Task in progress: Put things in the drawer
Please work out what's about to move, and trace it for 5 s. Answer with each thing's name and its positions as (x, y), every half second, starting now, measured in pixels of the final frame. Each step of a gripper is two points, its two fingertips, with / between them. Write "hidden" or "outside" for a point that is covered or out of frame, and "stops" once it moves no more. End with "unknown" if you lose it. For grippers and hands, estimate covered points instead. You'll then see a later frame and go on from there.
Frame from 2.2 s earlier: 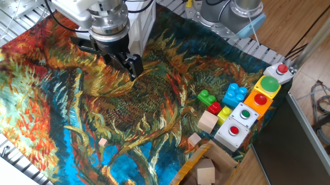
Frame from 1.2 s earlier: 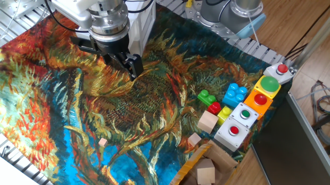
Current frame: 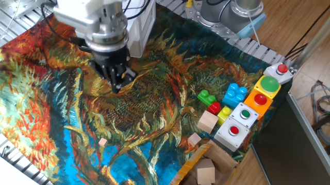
gripper: (118, 88)/(117, 88) (114, 97)/(113, 97) (116, 97)/(115, 96) (116, 100)/(115, 100) (111, 109)/(99, 104) (103, 126)/(87, 121) (105, 135)/(87, 129) (104, 139)/(90, 132) (102, 141)/(88, 134) (104, 141)/(92, 134) (107, 143)/(95, 136)

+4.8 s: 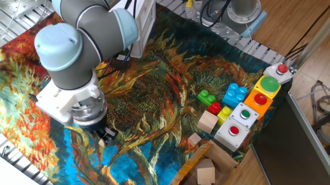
small wooden cube: (103, 142) (103, 142) (103, 142) (103, 142) (103, 143) (102, 143) (102, 141) (102, 137) (99, 135) (98, 114) (97, 93)
gripper: (108, 142)/(96, 135) (106, 144)/(94, 137) (109, 144)/(97, 138) (109, 143)/(98, 137) (107, 145)/(97, 139) (100, 146)/(100, 146) (102, 142)/(102, 142) (102, 137)/(102, 137) (100, 137)/(99, 136) (102, 114)/(102, 114) (99, 104)/(99, 104)

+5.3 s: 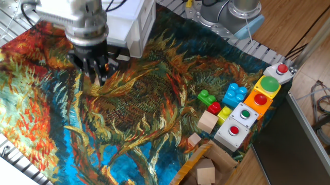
small wooden cube: (97, 81) (96, 74) (97, 57) (98, 45) (99, 37) (99, 31) (100, 31) (102, 32) hidden hidden hidden
gripper: (99, 84)/(98, 84) (97, 76)/(97, 76) (99, 55)/(98, 55) (100, 49)/(100, 49) (101, 37)/(100, 37) (102, 32)/(101, 32) (102, 29)/(102, 29) (104, 34)/(103, 34) (111, 40)/(98, 37) (113, 39)/(97, 36) (112, 26)/(105, 25)

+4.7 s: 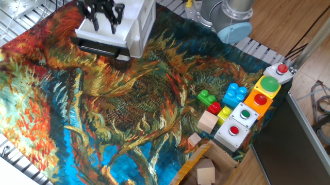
white drawer with black handle: (106, 33) (106, 33) (106, 33) (106, 33) (106, 33) (106, 33) (107, 31) (111, 26) (113, 22) stops
gripper: (114, 34)/(99, 31) (107, 26)/(107, 26) (103, 35)/(103, 35) (100, 42)/(99, 41) (100, 45)/(99, 44) (101, 48)/(101, 48) (106, 45)/(106, 45) (111, 36)/(111, 36) (116, 27)/(116, 27) (116, 27)/(116, 27) (114, 34)/(114, 34)

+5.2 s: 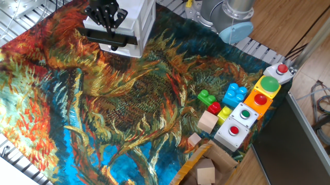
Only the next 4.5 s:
white drawer with black handle: (113, 22) (114, 21) (116, 17) (120, 11) stops
gripper: (113, 36)/(113, 36) (113, 36)/(113, 36) (116, 31)/(116, 31) (120, 23)/(120, 23) (119, 21)/(119, 21) (113, 27)/(113, 27) (101, 33)/(101, 32) (96, 62)/(95, 62) (92, 70)/(92, 70) (91, 98)/(90, 98)

